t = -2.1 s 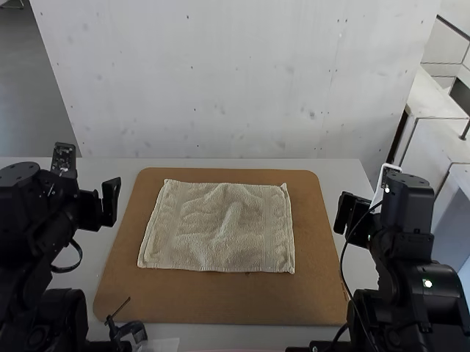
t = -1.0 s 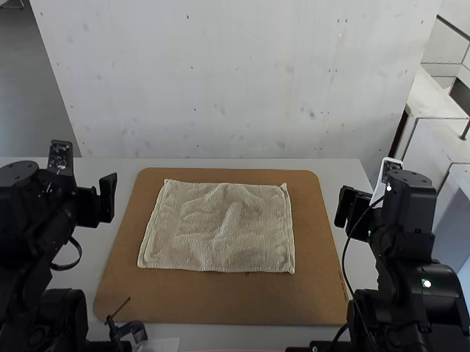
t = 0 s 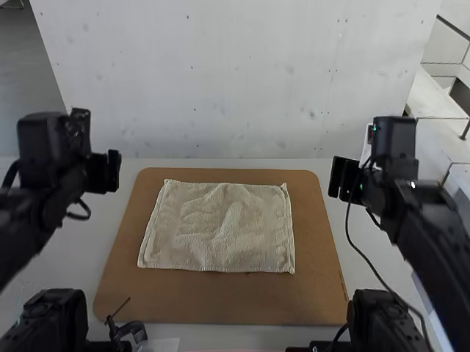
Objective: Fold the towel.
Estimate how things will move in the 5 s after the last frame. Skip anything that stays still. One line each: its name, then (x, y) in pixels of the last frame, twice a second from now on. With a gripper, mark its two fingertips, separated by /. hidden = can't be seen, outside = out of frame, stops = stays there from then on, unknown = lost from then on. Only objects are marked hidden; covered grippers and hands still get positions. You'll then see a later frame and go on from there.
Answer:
left gripper: (120, 158)/(82, 157) (130, 163)/(96, 162) (141, 169)/(110, 166) (145, 171)/(115, 168) (145, 171)/(115, 168) (146, 170)/(116, 167) (146, 171)/(116, 167) (147, 172)/(117, 169) (147, 173)/(117, 170) (151, 176)/(124, 173) (160, 181)/(137, 178)
right gripper: (331, 196)/(355, 203) (323, 192)/(347, 199) (314, 189)/(338, 196) (301, 187)/(324, 194) (285, 185)/(308, 193) (276, 187)/(297, 193) (277, 189)/(292, 192) (280, 189)/(288, 191) stops

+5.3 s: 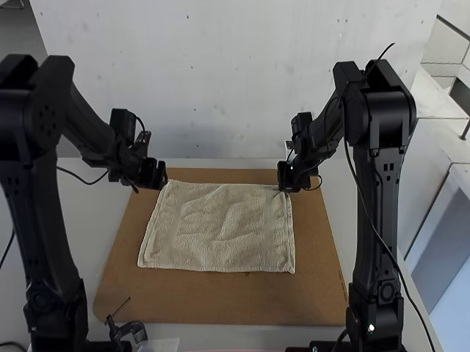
beige towel: (221, 228) (221, 228) (221, 228) (221, 228) (221, 228) (221, 225) (221, 221) (221, 218) (220, 218) (219, 223) (218, 230)
left gripper: (166, 183)/(145, 180) (174, 184)/(156, 183) (177, 186)/(163, 185) (176, 187)/(168, 186) (174, 186)/(170, 186) (171, 182)/(167, 182) (169, 174)/(166, 174) (166, 171)/(162, 171) (160, 176)/(156, 176) (155, 189)/(151, 189) (151, 202)/(147, 202)
right gripper: (281, 190)/(284, 191) (281, 190)/(284, 191) (281, 190)/(284, 192) (281, 191)/(284, 193) (281, 192)/(285, 194) (282, 189)/(286, 191) (284, 181)/(288, 182) (286, 175)/(290, 177) (289, 175)/(293, 177) (292, 185)/(296, 187) (296, 200)/(299, 202)

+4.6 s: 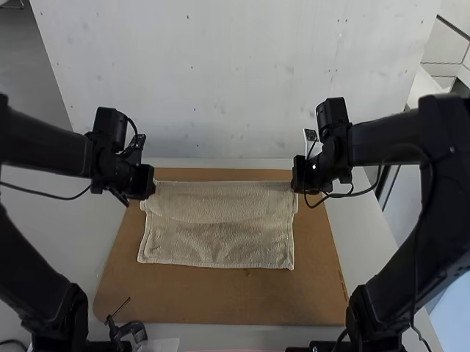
beige towel: (219, 224) (218, 231) (218, 236) (217, 242) stops
left gripper: (154, 191)/(150, 191) (150, 205)/(146, 205) (150, 214)/(147, 214) (151, 223)/(147, 223) (155, 224)/(148, 223) (160, 223)/(149, 221) (161, 220)/(148, 218) (159, 214)/(143, 212) (156, 208)/(138, 206) (153, 203)/(135, 201) (151, 200)/(132, 198)
right gripper: (292, 188)/(296, 189) (297, 203)/(300, 205) (295, 215)/(299, 217) (294, 228)/(298, 229) (291, 229)/(299, 231) (287, 228)/(300, 230) (285, 228)/(302, 231) (285, 230)/(304, 236) (286, 233)/(307, 240) (285, 234)/(304, 244) (282, 235)/(298, 247)

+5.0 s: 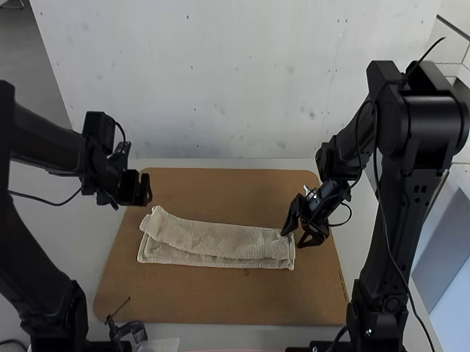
beige towel: (216, 243) (216, 243) (218, 243) (221, 242) (241, 238) (273, 239) (295, 241) (285, 236) (271, 230) (264, 231) (259, 231)
left gripper: (151, 200)/(132, 198) (146, 189)/(126, 187) (145, 188)/(126, 186) (146, 188)/(126, 186) (147, 189)/(127, 186) (150, 189)/(130, 187) (151, 189)/(131, 187) (151, 189)/(131, 187) (149, 188)/(129, 186) (147, 189)/(127, 187) (146, 191)/(126, 189)
right gripper: (282, 235)/(298, 247) (284, 237)/(296, 246) (287, 238)/(293, 242) (290, 236)/(295, 239) (310, 234)/(315, 237) (346, 242)/(349, 245) (366, 238)/(370, 241) (335, 209)/(339, 211) (285, 194)/(289, 197) (256, 204)/(260, 206) (239, 205)/(243, 207)

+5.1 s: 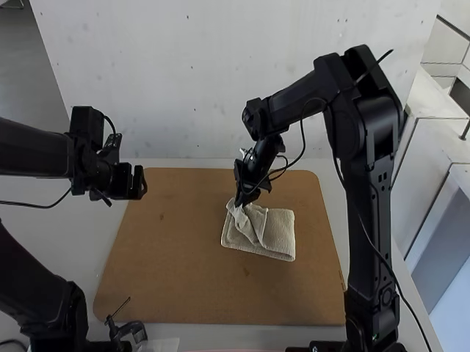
left gripper: (145, 191)/(126, 189) (145, 190)/(125, 188) (145, 191)/(125, 188) (145, 193)/(125, 191) (144, 196)/(124, 194) (142, 196)/(122, 194) (139, 198)/(120, 195) (140, 198)/(120, 196) (138, 194)/(116, 192) (123, 171)/(92, 169) (115, 159)/(75, 160)
right gripper: (236, 205)/(240, 207) (214, 204)/(245, 210) (226, 181)/(252, 190) (261, 200)/(266, 202) (274, 221)/(277, 221) (265, 220)/(268, 221) (245, 224)/(249, 225) (230, 219)/(244, 220) (226, 200)/(251, 203) (260, 151)/(288, 163) (300, 145)/(330, 157)

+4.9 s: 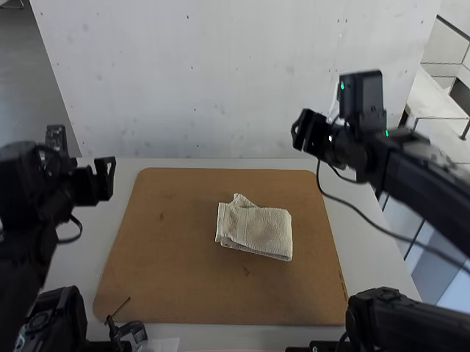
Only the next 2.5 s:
right gripper: (295, 139)/(323, 152) (315, 157)/(349, 167) (319, 160)/(358, 168) (319, 167)/(359, 173) stops

